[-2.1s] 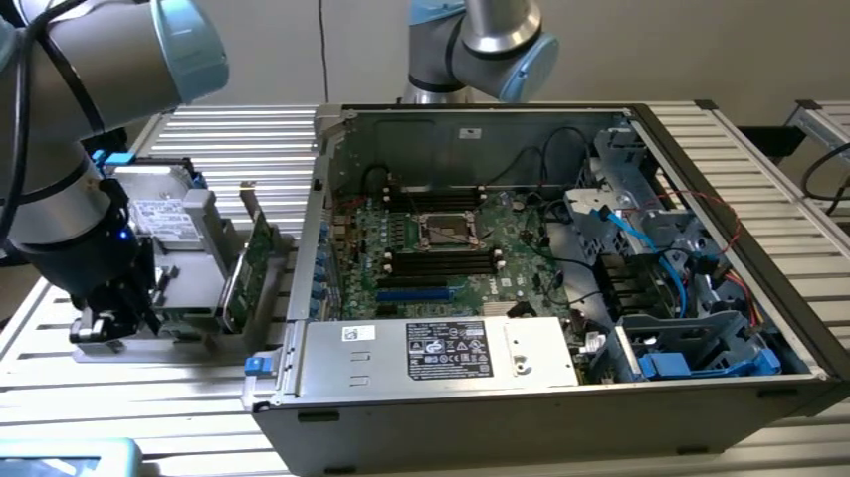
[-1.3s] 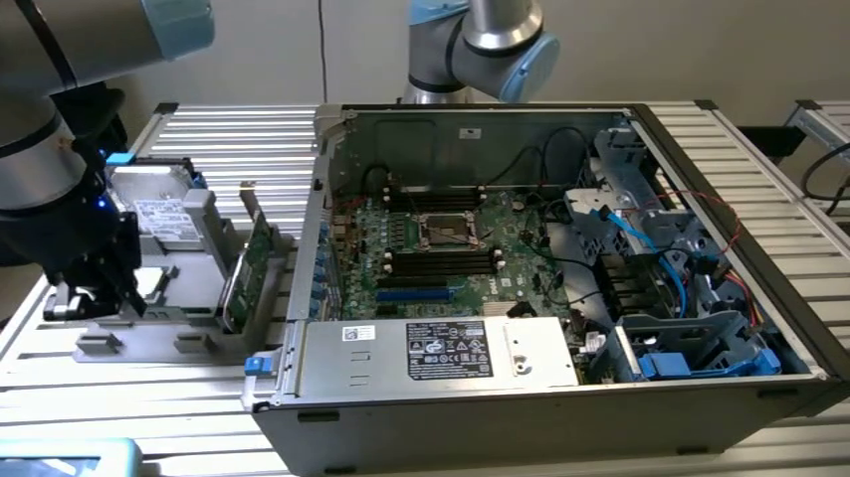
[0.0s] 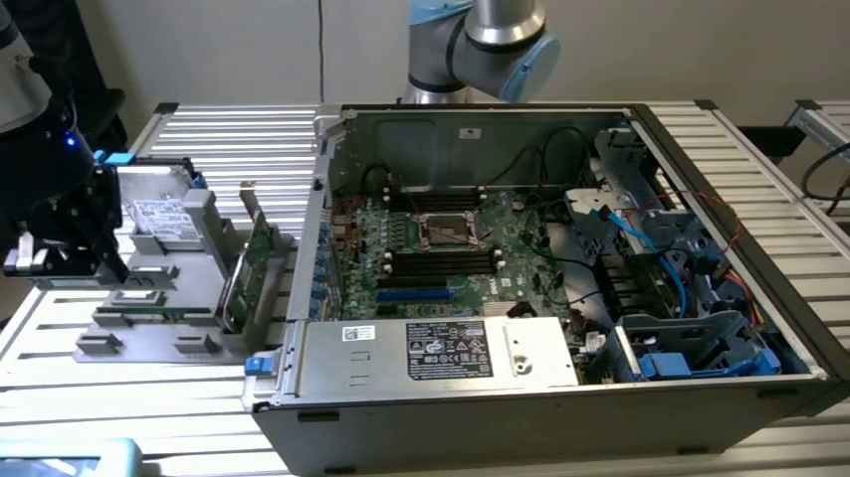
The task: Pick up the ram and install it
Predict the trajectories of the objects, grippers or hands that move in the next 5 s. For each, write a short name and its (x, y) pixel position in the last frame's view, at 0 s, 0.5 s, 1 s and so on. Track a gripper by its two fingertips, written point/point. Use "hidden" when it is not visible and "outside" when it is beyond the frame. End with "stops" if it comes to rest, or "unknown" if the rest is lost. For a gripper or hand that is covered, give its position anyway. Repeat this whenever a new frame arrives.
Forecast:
green RAM stick: (102, 281) (101, 266) (107, 251) (118, 236) (144, 224) (170, 217) (197, 215) (225, 214) (253, 213) (280, 212) (309, 209)
gripper: (115, 280)/(113, 283) (120, 264)/(118, 267) (130, 248)/(128, 251) (143, 231)/(141, 234) (163, 218)/(162, 221) (189, 214)/(188, 216) (216, 211)/(215, 214) (245, 210)/(244, 213) (272, 209)/(272, 212) (300, 208)/(300, 211) (328, 207)/(328, 209)

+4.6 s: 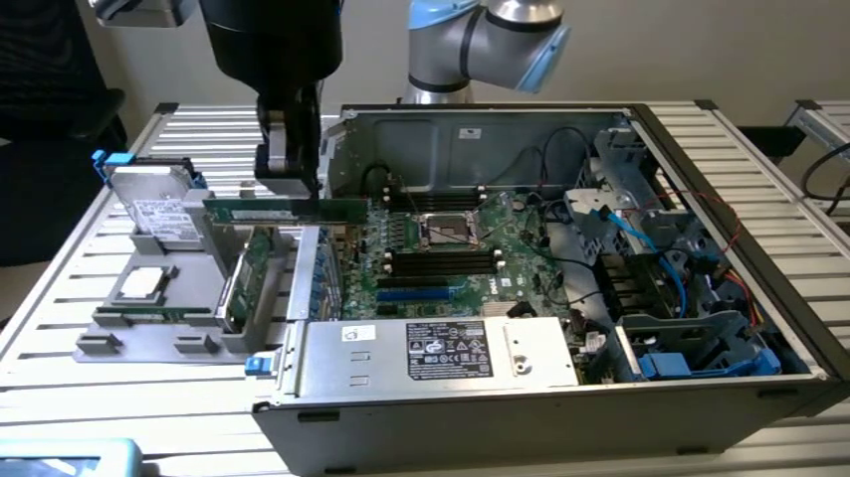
green RAM stick: (286, 212) (315, 209) (341, 206) (367, 203) (393, 199) (411, 195) (427, 189) (442, 184) (446, 181) stops
gripper: (306, 208)/(305, 211) (334, 206)/(333, 209) (361, 203)/(361, 206) (388, 200)/(388, 202) (411, 196)/(411, 198) (429, 190)/(429, 192) (445, 185)/(445, 187) (457, 181)/(458, 183) (464, 176)/(464, 179) stops

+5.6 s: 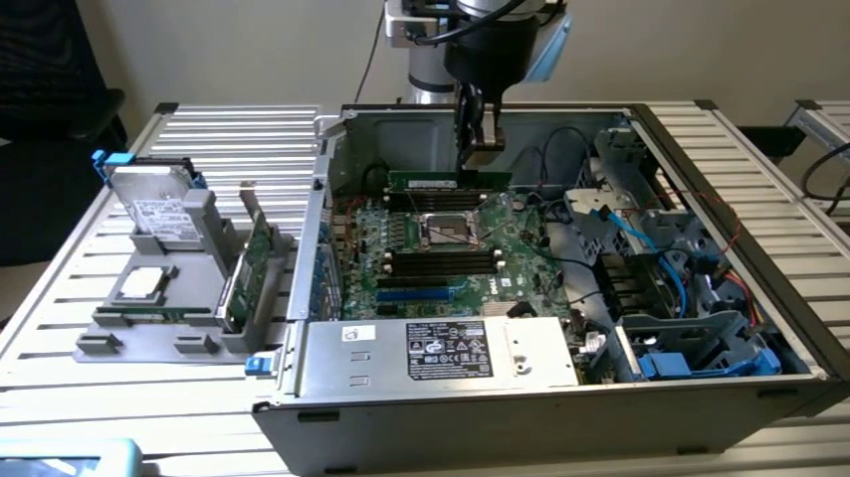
green RAM stick: (450, 182) (450, 182) (450, 182) (450, 184) (449, 186) (449, 188) (448, 191) (448, 195) (448, 198) (448, 202) (448, 207)
gripper: (464, 179)/(465, 181) (464, 179)/(465, 181) (464, 179)/(465, 181) (464, 180)/(464, 182) (463, 181)/(463, 183) (462, 186)/(463, 188) (462, 192)/(462, 194) (461, 194)/(462, 195) (461, 196)/(462, 198) (460, 201)/(461, 203) (460, 205)/(461, 207)

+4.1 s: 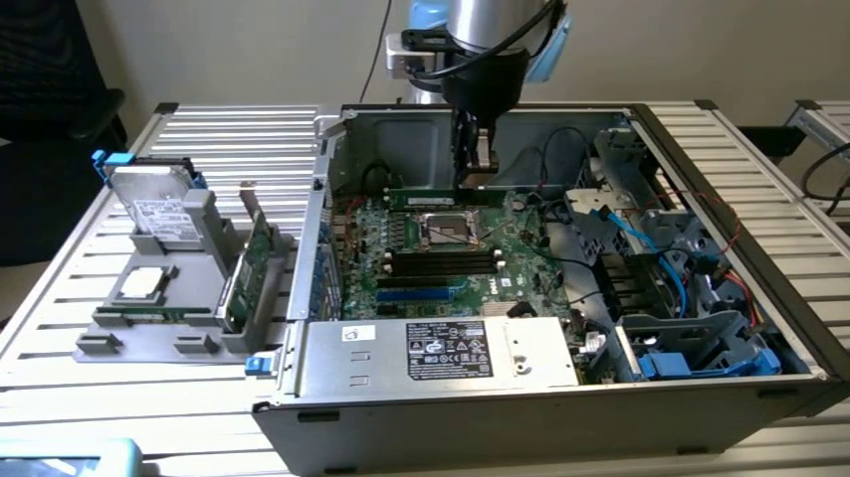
green RAM stick: (448, 199) (448, 203) (448, 208) (448, 212) (447, 216) (447, 219) (446, 223) (446, 226) (446, 231) stops
gripper: (461, 197)/(461, 199) (460, 202)/(461, 204) (460, 206)/(460, 208) (460, 210)/(460, 212) (459, 215)/(460, 217) (459, 219)/(459, 221) (459, 221)/(459, 223) (459, 225)/(459, 227) (459, 229)/(459, 231) stops

